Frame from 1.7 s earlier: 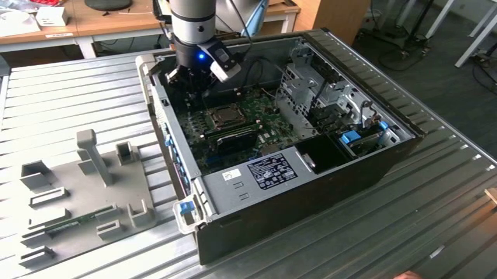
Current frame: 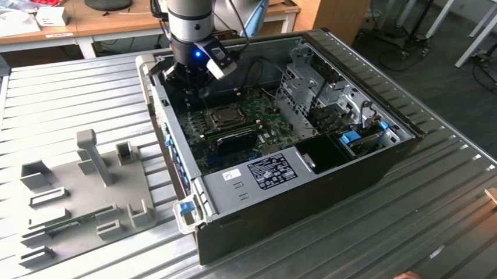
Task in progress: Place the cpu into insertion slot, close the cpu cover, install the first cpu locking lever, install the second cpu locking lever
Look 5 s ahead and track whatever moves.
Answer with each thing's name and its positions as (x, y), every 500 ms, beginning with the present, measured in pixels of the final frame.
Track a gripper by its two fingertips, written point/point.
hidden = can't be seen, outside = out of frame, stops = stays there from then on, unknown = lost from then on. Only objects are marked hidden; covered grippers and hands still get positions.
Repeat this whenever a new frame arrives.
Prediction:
metal cpu locking lever: (204, 100) (205, 100) (206, 100) (207, 99) (210, 99) (213, 99) (217, 99) stops
gripper: (196, 98)/(196, 98) (196, 98)/(196, 98) (198, 97)/(198, 97) (201, 97)/(201, 97) (206, 96)/(206, 96) (210, 95)/(210, 95) (210, 95)/(210, 95) (213, 94)/(213, 94) (214, 93)/(214, 93) stops

